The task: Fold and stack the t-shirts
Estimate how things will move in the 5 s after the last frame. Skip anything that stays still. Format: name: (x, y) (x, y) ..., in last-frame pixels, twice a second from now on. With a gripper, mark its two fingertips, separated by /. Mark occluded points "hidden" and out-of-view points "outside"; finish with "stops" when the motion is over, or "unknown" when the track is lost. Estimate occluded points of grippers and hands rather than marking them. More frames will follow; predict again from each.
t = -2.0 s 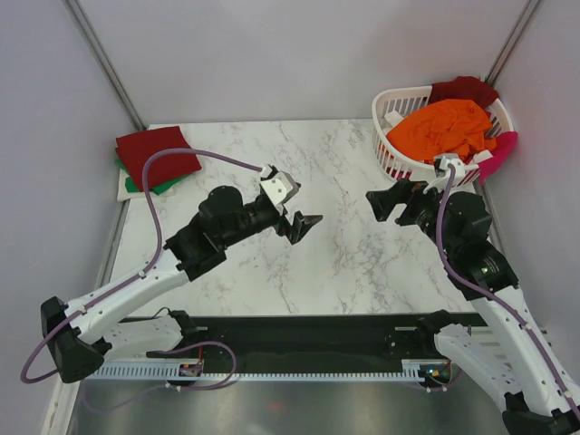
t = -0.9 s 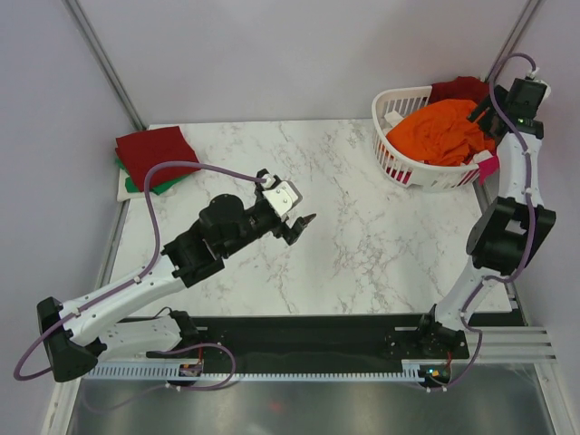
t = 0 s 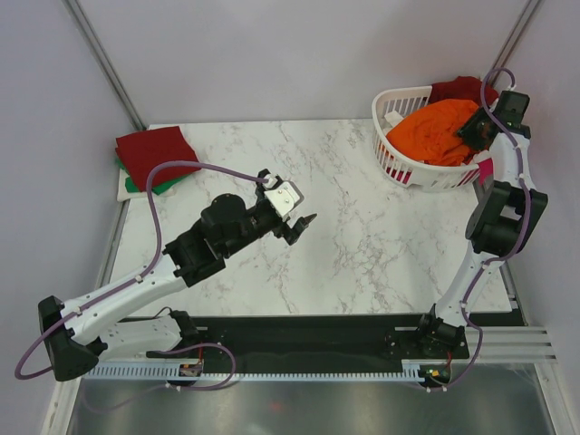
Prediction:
orange t-shirt: (440, 132) (439, 132) (365, 195) (291, 258) (279, 267) (279, 267) (279, 267) (284, 248) (294, 217) (300, 249) (302, 262)
robot's left gripper: (293, 183)/(316, 213) (288, 180)/(312, 208) (255, 163)/(286, 182) (244, 159)/(277, 175) (250, 177)/(279, 188) (264, 193)/(287, 200) (271, 202)/(289, 208) (278, 202)/(278, 202) (260, 171)/(266, 174) (254, 240)/(283, 254) (278, 209)/(297, 216)
robot's right gripper: (455, 134)/(462, 140) (450, 126)/(450, 126) (439, 8)/(439, 8) (378, 244)/(378, 244) (379, 233)/(379, 233) (374, 238)/(374, 238) (373, 240)/(373, 240) (373, 239)/(373, 239) (381, 184)/(381, 184) (382, 223)/(382, 223) (372, 236)/(391, 242)

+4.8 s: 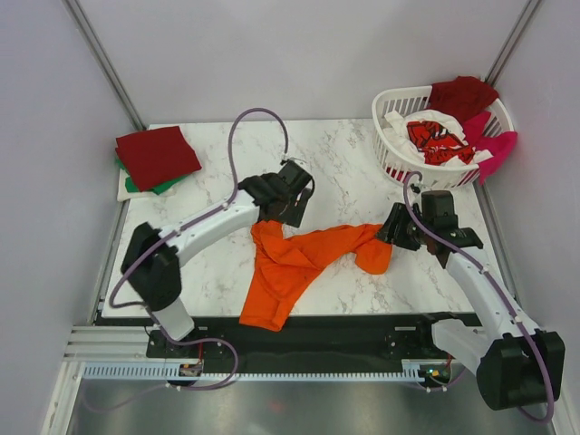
orange t-shirt: (302, 262) (302, 262) (302, 262) (302, 262) (302, 262) (303, 261) (304, 260) (300, 249) (287, 237) (279, 227) (279, 225)
robot's left gripper: (267, 210)/(292, 219) (272, 210)/(293, 218) (284, 232)/(306, 244) (292, 241)/(304, 247) (285, 253)/(285, 253) (274, 229)/(274, 229) (266, 233)/(266, 233) (246, 172)/(246, 172) (160, 137)/(160, 137) (204, 128)/(204, 128) (184, 156)/(212, 155)
robot's right gripper: (375, 235)/(389, 239) (367, 235)/(389, 242) (367, 243)/(391, 253) (368, 243)/(392, 252) (368, 242)/(392, 252) (372, 231)/(396, 240) (382, 233)/(382, 233) (400, 163)/(400, 163) (443, 184)/(443, 184) (363, 101)/(364, 100) (336, 150)/(363, 151)

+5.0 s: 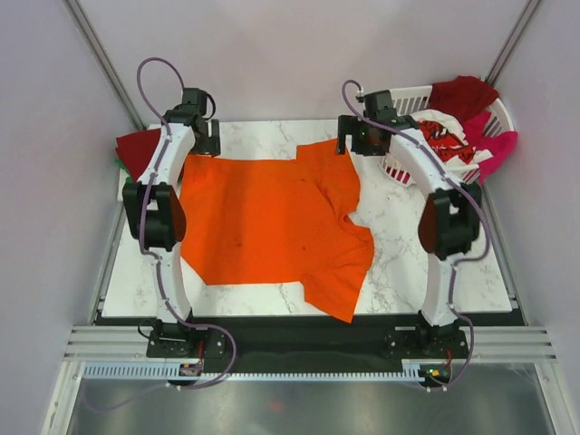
orange t-shirt: (279, 225) (279, 225) (285, 222) (290, 219) (295, 215) (298, 213) (299, 212) (299, 212) (306, 205) stops
robot's left gripper: (184, 155)/(212, 155) (194, 188)/(223, 184) (209, 230)/(234, 225) (210, 229)/(235, 224) (213, 229)/(238, 224) (201, 240)/(224, 230) (202, 268)/(217, 255) (212, 254)/(213, 253) (225, 195)/(225, 195) (236, 199)/(253, 198) (231, 193)/(246, 191)
robot's right gripper: (337, 150)/(363, 151) (326, 144)/(345, 144) (327, 172)/(333, 172) (337, 157)/(354, 158) (332, 141)/(354, 143) (314, 116)/(339, 116) (307, 197)/(331, 195) (312, 200)/(336, 197) (314, 206)/(339, 203) (319, 214)/(344, 210) (321, 221)/(345, 217)

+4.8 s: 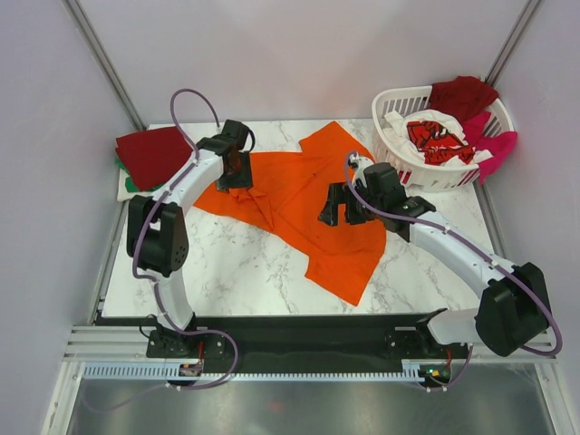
robot's left gripper: (230, 191)/(247, 189) (233, 198)/(245, 195) (235, 195)/(245, 193) (240, 196)/(240, 196) (230, 196)/(246, 192) (234, 199)/(246, 196) (240, 200)/(243, 200) (244, 195)/(244, 195) (218, 211)/(218, 211) (202, 250)/(202, 250) (204, 255)/(204, 255)
robot's right gripper: (320, 218)/(344, 214) (322, 224)/(346, 220) (322, 227)/(347, 223) (323, 229)/(347, 225) (323, 229)/(347, 225) (323, 229)/(348, 225) (323, 229)/(348, 224) (323, 228)/(348, 224) (324, 228)/(349, 224) (339, 250)/(365, 252) (347, 292)/(370, 299)

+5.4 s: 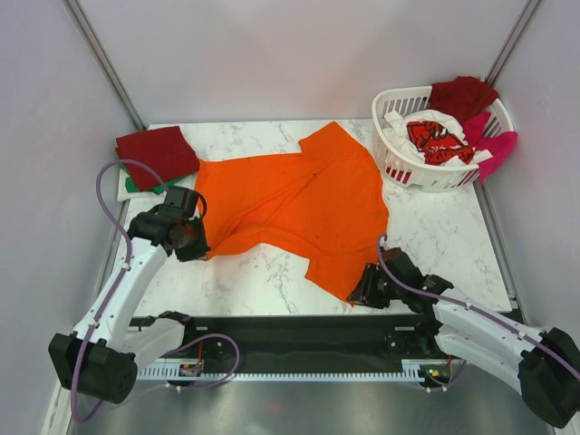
orange t-shirt: (302, 206) (301, 208) (301, 219) (297, 220) (293, 216) (292, 210) (292, 207) stops
robot's left gripper: (205, 256)/(205, 256) (207, 259)/(207, 259) (208, 283)/(208, 283) (207, 283)/(207, 283) (209, 259)/(209, 259) (202, 252)/(202, 252) (202, 245)/(202, 245) (197, 246)/(197, 246) (194, 240)/(194, 240) (187, 240)/(203, 234) (197, 251)/(217, 240)
robot's right gripper: (347, 299)/(354, 302) (364, 288)/(364, 288) (385, 281)/(385, 281) (380, 253)/(380, 253) (356, 217)/(356, 217) (344, 187)/(344, 187) (340, 178)/(340, 178) (339, 178)/(339, 178) (354, 175)/(354, 175) (346, 170)/(359, 171) (358, 186)/(386, 189)

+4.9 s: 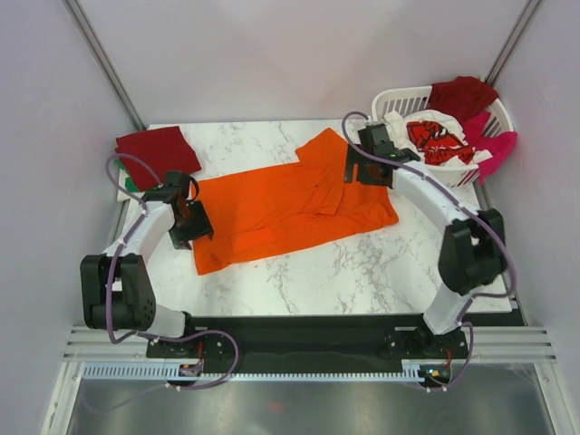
orange t-shirt: (292, 204) (292, 204) (292, 204) (293, 205) (296, 205) (299, 206) (301, 216) stops
robot's left gripper: (192, 246)/(211, 238) (206, 270)/(225, 253) (200, 271)/(217, 253) (198, 280)/(212, 264) (204, 265)/(205, 264) (190, 251)/(190, 251) (175, 250)/(193, 227) (181, 245)/(198, 229) (185, 241)/(202, 227) stops
robot's right gripper: (352, 178)/(379, 181) (385, 217)/(406, 229) (389, 225)/(389, 225) (391, 223)/(391, 223) (396, 223)/(396, 223) (393, 234)/(393, 234) (395, 236)/(415, 255) (363, 217)/(367, 218) (347, 219)/(349, 219) (345, 217)/(352, 220) (344, 216)/(350, 218)

